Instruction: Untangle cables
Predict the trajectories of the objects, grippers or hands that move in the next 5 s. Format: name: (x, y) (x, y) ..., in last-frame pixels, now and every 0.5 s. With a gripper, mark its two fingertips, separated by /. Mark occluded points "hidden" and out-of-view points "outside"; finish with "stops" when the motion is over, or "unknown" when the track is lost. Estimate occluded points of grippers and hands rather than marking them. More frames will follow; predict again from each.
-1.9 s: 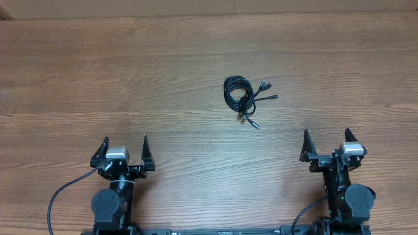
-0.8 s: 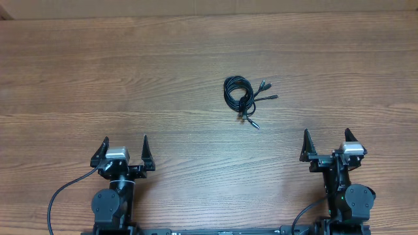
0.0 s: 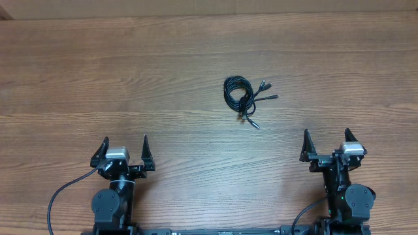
robot's left gripper: (109, 138)/(145, 137) (109, 138)/(145, 137) (109, 138)/(145, 137) (109, 138)/(145, 137) (104, 143)/(142, 141) (112, 120)/(149, 122) (140, 99)/(175, 105) (192, 88)/(222, 97) (204, 74)/(233, 81) (208, 86)/(236, 87) (210, 83)/(239, 85)

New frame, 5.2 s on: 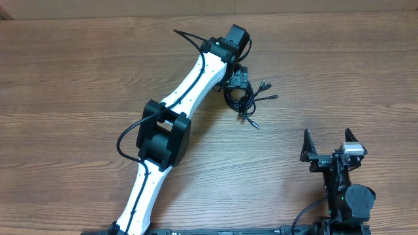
coiled black cable bundle: (244, 97) (244, 97) (244, 97) (242, 98) (238, 95) (232, 85) (225, 75) (223, 88) (244, 100) (255, 113) (264, 117)
robot's left gripper: (210, 83)/(238, 83) (213, 86)/(233, 86) (222, 86)/(225, 85) (223, 85)/(225, 85) (224, 86)/(226, 85) (228, 86)/(228, 86) (232, 61)/(233, 61) (225, 69)/(225, 69) (250, 90)/(250, 90) (253, 105)/(253, 105) (261, 109)/(261, 109)
robot's right gripper: (308, 130)/(345, 130) (308, 130)/(345, 130) (308, 130)/(345, 130) (308, 130)/(345, 130) (308, 130)/(345, 130) (308, 130)/(345, 130) (308, 130)/(345, 130) (308, 130)/(345, 130) (308, 130)/(345, 130) (297, 133)/(329, 129) (293, 138)/(322, 132)

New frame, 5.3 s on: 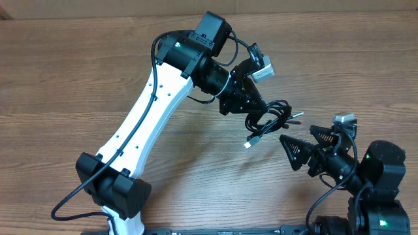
coiled black cable bundle: (270, 119) (279, 135) (285, 137) (284, 134) (283, 131) (275, 115) (283, 95) (301, 96) (313, 107) (315, 112) (319, 114)
robot's left gripper: (267, 111)/(267, 111) (287, 131)/(287, 131) (275, 116)/(284, 142) (264, 106)/(280, 132) (274, 120)/(275, 121) (269, 106)/(269, 106) (258, 82)/(258, 82) (291, 96)/(292, 96) (296, 101)/(296, 102) (299, 106)/(300, 106) (304, 110)/(304, 110)
robot's right gripper: (282, 136)/(308, 127) (279, 141)/(299, 127) (294, 132)/(294, 132) (288, 130)/(289, 130) (287, 130)/(287, 130) (279, 137)/(296, 126) (281, 133)/(297, 123) (283, 131)/(294, 126) (287, 128)/(298, 124) (289, 127)/(299, 124) (292, 126)/(301, 125)

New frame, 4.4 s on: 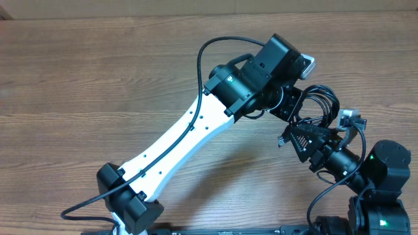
coiled black cable bundle: (315, 111) (318, 114) (320, 115) (319, 113) (317, 111) (312, 108) (309, 110) (301, 117) (293, 123) (298, 112) (305, 108)
robot's left gripper: (299, 106)/(299, 106) (302, 109)/(303, 110) (306, 111)/(306, 111) (310, 112)/(310, 112) (300, 106)/(300, 106) (295, 103)/(296, 103) (295, 103)/(295, 103) (291, 105)/(291, 105) (277, 112)/(277, 112) (282, 104)/(282, 104) (288, 99)/(288, 99)
robot's right gripper: (289, 127)/(299, 124) (290, 127)/(299, 124) (298, 124)/(304, 125) (304, 124)/(304, 124) (302, 123)/(302, 123) (292, 124)/(292, 124) (284, 130)/(284, 130) (280, 136)/(280, 136) (283, 131)/(283, 131) (284, 129)/(290, 125) (289, 124)/(297, 122)

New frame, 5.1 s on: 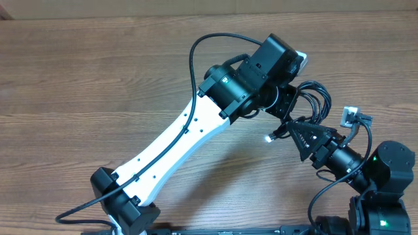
coiled black cable bundle: (306, 108) (312, 114) (317, 116) (319, 115) (315, 111) (308, 116) (304, 117) (303, 114) (310, 109) (304, 115) (298, 118)
robot's left gripper: (290, 101)/(290, 101) (301, 109)/(302, 110) (302, 110)/(302, 110) (302, 110)/(303, 110) (298, 105)/(298, 105) (294, 103)/(294, 104) (286, 114)/(287, 114) (286, 102)/(286, 103) (296, 104)/(296, 104) (304, 111)/(304, 111) (303, 110)/(303, 110)
robot's right gripper: (289, 123)/(297, 122) (291, 122)/(298, 122) (296, 122)/(302, 123) (305, 123)/(305, 123) (301, 120)/(301, 120) (289, 124)/(289, 124) (287, 126)/(287, 126) (291, 124)/(298, 124) (295, 122)/(303, 123) (299, 121)/(299, 121) (294, 119)/(305, 124)

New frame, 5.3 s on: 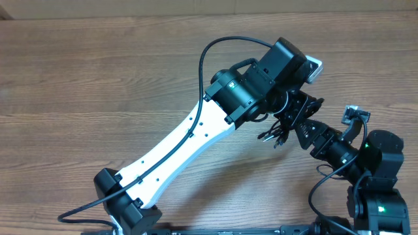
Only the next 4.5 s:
coiled black cable bundle: (294, 120) (308, 106) (304, 109) (300, 113) (297, 105) (294, 96) (289, 89) (277, 81) (255, 75) (285, 84)
robot's left gripper: (305, 108)/(305, 108) (320, 100)/(320, 100) (315, 102)/(315, 102) (259, 102)/(287, 111) (253, 110)/(285, 126) (261, 92)/(289, 112) (280, 85)/(288, 92) (264, 75)/(264, 76) (236, 70)/(237, 70) (265, 76)/(266, 76)
robot's right gripper: (294, 119)/(306, 124) (298, 120)/(301, 122) (298, 122)/(299, 122) (298, 121)/(299, 122) (295, 111)/(295, 112) (294, 103)/(294, 104) (293, 98)/(292, 98) (280, 112)/(283, 126) (282, 125)/(296, 141) (307, 116)/(330, 125)

